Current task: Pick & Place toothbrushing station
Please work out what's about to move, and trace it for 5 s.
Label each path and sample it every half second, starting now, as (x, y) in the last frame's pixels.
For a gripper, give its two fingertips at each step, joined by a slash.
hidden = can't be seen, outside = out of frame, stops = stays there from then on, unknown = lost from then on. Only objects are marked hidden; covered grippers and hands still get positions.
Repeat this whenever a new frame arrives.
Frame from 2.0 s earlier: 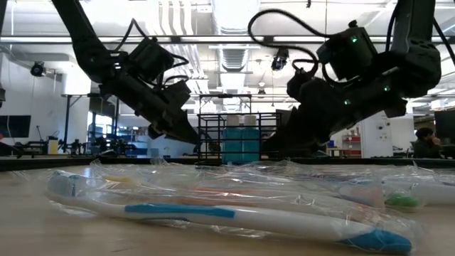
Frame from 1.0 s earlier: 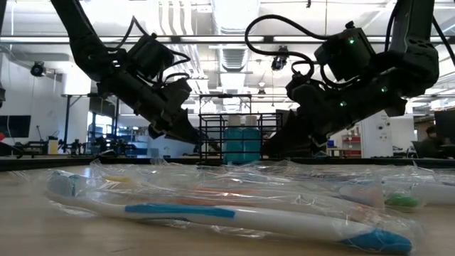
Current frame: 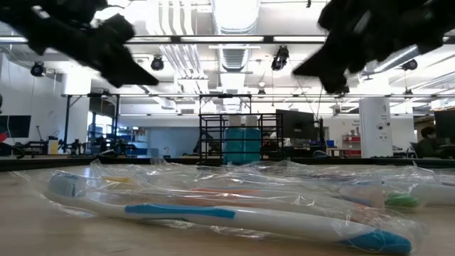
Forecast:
green wrapped toothbrush: (361, 173) (361, 173) (361, 173) (361, 173) (361, 173) (361, 173) (364, 163) (341, 86) (343, 34) (364, 39) (365, 55)
robot's left gripper: (155, 76)/(155, 76) (122, 69)/(122, 69) (117, 80)/(117, 80) stops
robot's right gripper: (293, 68)/(293, 68) (337, 5)/(337, 6) (371, 101)/(371, 101) (383, 111)/(383, 115) (348, 153)/(353, 157) (354, 192)/(356, 189) (349, 176)/(349, 176) (305, 64)/(305, 65) (336, 1)/(336, 1) (360, 24)/(360, 24) (364, 38)/(364, 38)

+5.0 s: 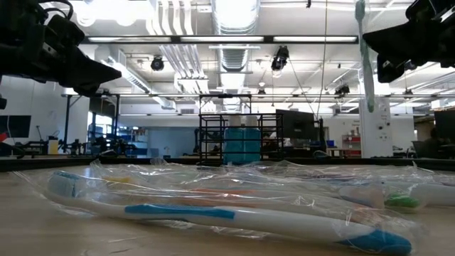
green wrapped toothbrush: (365, 55) (352, 21) (289, 6) (278, 41) (267, 75) (262, 97) (262, 118) stops
robot's right gripper: (364, 38)/(364, 38) (351, 2)/(351, 2) outside (271, 29)/(271, 29) (264, 59)/(264, 59) (261, 86)/(261, 86) (257, 104)/(257, 104) (257, 105)/(257, 106) (259, 88)/(261, 94) (296, 26)/(294, 34) (346, 16)/(346, 16)

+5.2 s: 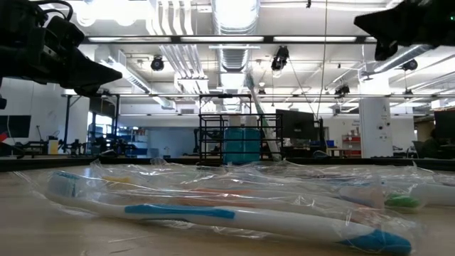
purple wrapped toothbrush: (315, 175) (315, 175) (315, 175) (315, 175) (315, 175) (315, 175) (315, 175) (302, 166) (283, 60) (255, 3) (220, 4)
robot's left gripper: (118, 79)/(118, 79) (118, 80)/(118, 79) (118, 79)/(118, 79) (118, 79)/(118, 79) (118, 80)/(118, 80) (118, 81)/(117, 81) (118, 81)/(118, 80) (118, 81)/(118, 80) (119, 78)/(118, 78) (122, 38)/(122, 37) (148, 14)/(143, 7)
robot's right gripper: (355, 21)/(355, 21) (355, 48)/(355, 48) (344, 53)/(344, 54) (306, 100)/(306, 100) (297, 147)/(295, 151) (305, 165)/(304, 168) (315, 182)/(314, 182) (305, 162)/(305, 162) (278, 47)/(278, 47) outside outside

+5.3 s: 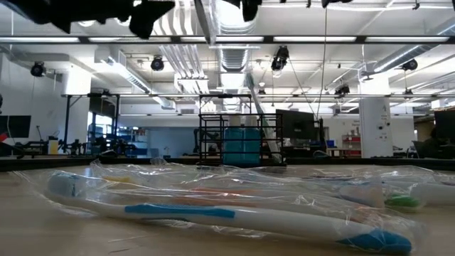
purple wrapped toothbrush: (199, 4) (198, 4) (197, 5) (192, 3) (161, 2) (100, 8) (98, 29) (100, 35) (105, 19) (149, 8) (193, 43)
robot's left gripper: (169, 2)/outside outside outside outside outside outside (104, 9)/(102, 8) (108, 35)/(107, 34) (113, 29)/(112, 29) outside (200, 32)/(200, 31)
robot's right gripper: outside outside outside outside outside outside outside (361, 5)/(361, 5) (359, 15)/(359, 15) stops

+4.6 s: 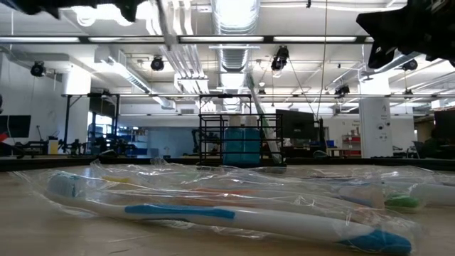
purple wrapped toothbrush: (160, 6) (201, 52) (212, 80) (217, 102) (218, 114) (214, 117) (206, 117) stops
robot's left gripper: outside (204, 35)/(204, 34) (215, 62)/(215, 62) (223, 80)/(223, 80) (225, 98)/(224, 98) (224, 100)/(224, 99) (224, 98)/(223, 94) (214, 63)/(210, 53) outside (122, 15)/(122, 15) (120, 54)/(120, 54)

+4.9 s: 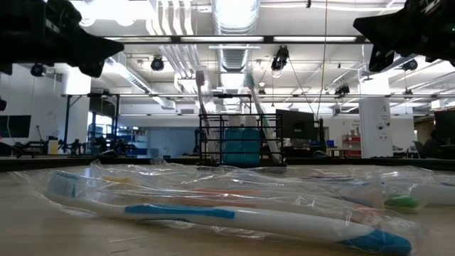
dark blue and white wrapped toothbrush: (334, 181) (334, 181) (334, 181) (334, 181) (334, 181) (334, 181) (334, 181) (328, 167) (306, 97) (319, 19) (341, 12)
robot's left gripper: (123, 51)/(123, 51) (116, 69)/(116, 69) (117, 72)/(116, 71) (117, 73)/(116, 72) (117, 72)/(116, 71) (116, 70)/(115, 69) (116, 66)/(115, 65) stops
robot's right gripper: (354, 22)/(354, 22) (342, 24)/(342, 24) (335, 42)/(335, 43) (314, 50)/(313, 51) (306, 94)/(302, 104) (306, 154)/(302, 158) (325, 193)/(321, 190) (322, 190)/(321, 189) (275, 56)/(274, 56) outside outside

